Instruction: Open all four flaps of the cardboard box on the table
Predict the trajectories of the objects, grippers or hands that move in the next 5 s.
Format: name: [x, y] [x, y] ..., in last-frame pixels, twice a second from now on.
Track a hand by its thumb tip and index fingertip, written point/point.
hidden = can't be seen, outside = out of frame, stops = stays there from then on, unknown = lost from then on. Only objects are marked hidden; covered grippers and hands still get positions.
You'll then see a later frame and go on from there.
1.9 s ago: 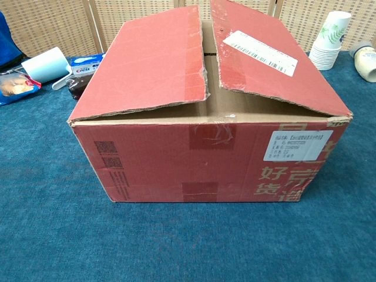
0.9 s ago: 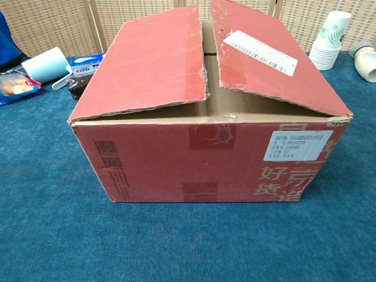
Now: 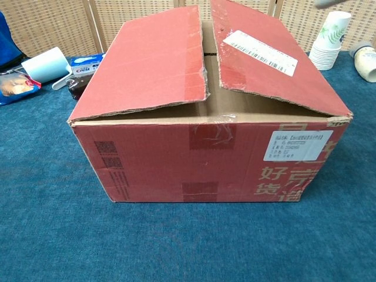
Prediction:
right robot hand: [316, 5]/[282, 0] [270, 8]/[232, 0] [222, 25]/[179, 0] [199, 37]/[157, 0] [193, 49]/[151, 0] [200, 53]/[157, 0] [214, 21]/[176, 0] [229, 0]/[191, 0] [204, 63]/[160, 0] [201, 43]/[155, 14] [206, 39]/[163, 18]

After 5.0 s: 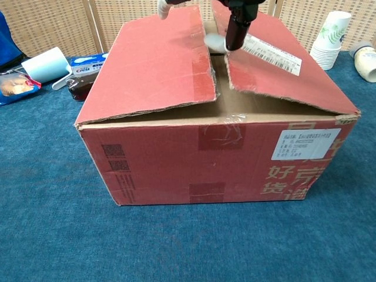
right robot hand: [206, 39]/[163, 18] [200, 56]/[149, 15] [190, 63]/[135, 23] [197, 69]/[144, 34] [208, 61]/[161, 39] [221, 30]/[184, 29] [251, 7]/[217, 12] outside outside outside [347, 0]/[311, 0]

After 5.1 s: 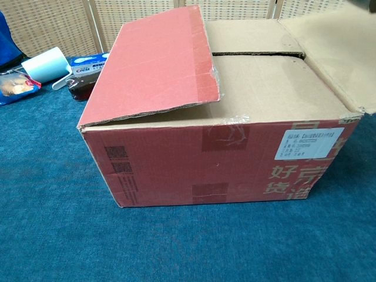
right robot hand: [347, 0]/[311, 0] [331, 8]/[291, 3] [357, 26]/[340, 1] outside outside outside outside outside outside outside outside
left robot hand: outside outside outside outside outside [170, 41]/[198, 5] [231, 50]/[260, 18] [261, 67]/[274, 48] [266, 74]/[268, 61] [254, 62]/[251, 52] [221, 28]/[210, 23]

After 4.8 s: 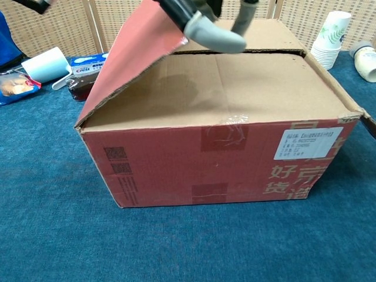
left robot hand: [244, 45]/[235, 38] [186, 2]/[173, 0] outside outside outside [26, 86]/[38, 82] [24, 71]/[40, 68] [79, 56]/[96, 52] [151, 55]/[161, 52] [187, 62]/[188, 63] [193, 72]/[192, 69]

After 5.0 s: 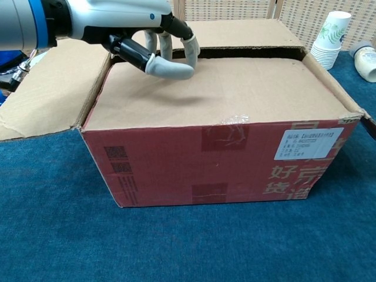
red cardboard box: [216, 110] [216, 110] [204, 107] [194, 104] stops
left robot hand: [193, 72]/[192, 69] [189, 73]/[188, 64] [185, 57]/[184, 45] [184, 24]/[181, 13] outside outside outside outside [164, 0]/[177, 4] outside [138, 10]/[141, 0]

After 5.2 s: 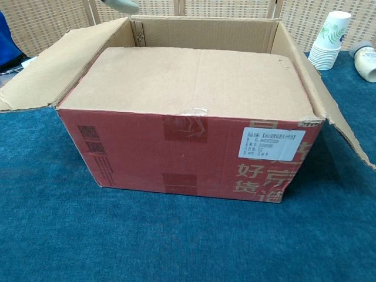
left robot hand: [138, 10]/[141, 0] [186, 27]/[189, 23] [196, 46]/[196, 47] [191, 35]/[188, 32] outside outside outside [261, 0]/[259, 67] [218, 20]/[225, 61] [160, 102]/[176, 108] [162, 116]/[172, 120]

